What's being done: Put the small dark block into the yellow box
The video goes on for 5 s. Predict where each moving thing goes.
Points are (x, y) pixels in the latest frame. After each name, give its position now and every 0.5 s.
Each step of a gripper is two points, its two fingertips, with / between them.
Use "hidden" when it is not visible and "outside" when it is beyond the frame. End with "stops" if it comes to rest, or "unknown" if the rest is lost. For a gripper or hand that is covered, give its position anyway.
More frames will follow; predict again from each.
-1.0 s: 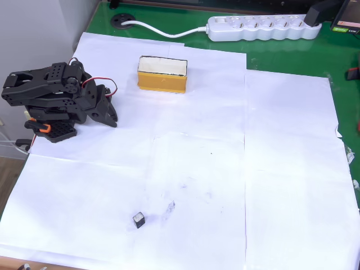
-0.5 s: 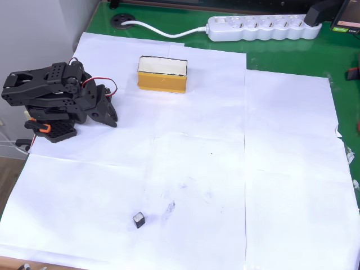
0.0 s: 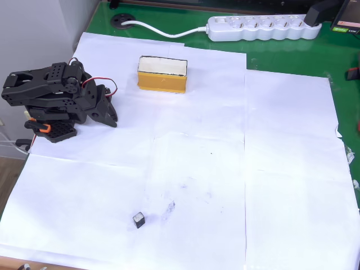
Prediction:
small dark block: (139, 220) (139, 220) (139, 220) (139, 220) (139, 220) (139, 220) (139, 220) (139, 220) (139, 220) (139, 219) (143, 200)
black robot gripper: (116, 127)/(117, 121) (116, 127)/(117, 121) (115, 128)/(116, 122) (128, 132)/(134, 125) (128, 190)/(144, 177) (128, 209)/(146, 195) (128, 218)/(146, 204) (128, 227)/(146, 213) (133, 228)/(147, 216) (136, 227)/(146, 218) (141, 206)/(151, 198)

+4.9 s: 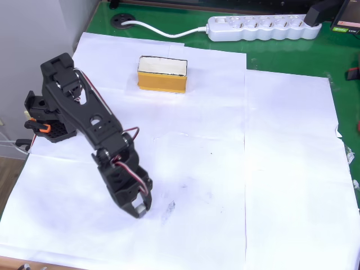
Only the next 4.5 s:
small dark block: (141, 211) (154, 155) (177, 70) (169, 60) (165, 55) hidden hidden hidden hidden hidden
black robot gripper: (138, 218)/(148, 210) (151, 161)/(161, 153) (177, 76)/(183, 65) (171, 67)/(174, 57) (168, 60)/(168, 48) (167, 58)/(168, 40) (167, 57)/(167, 32) (153, 93)/(156, 78) (131, 122)/(132, 114) (119, 126)/(121, 120)

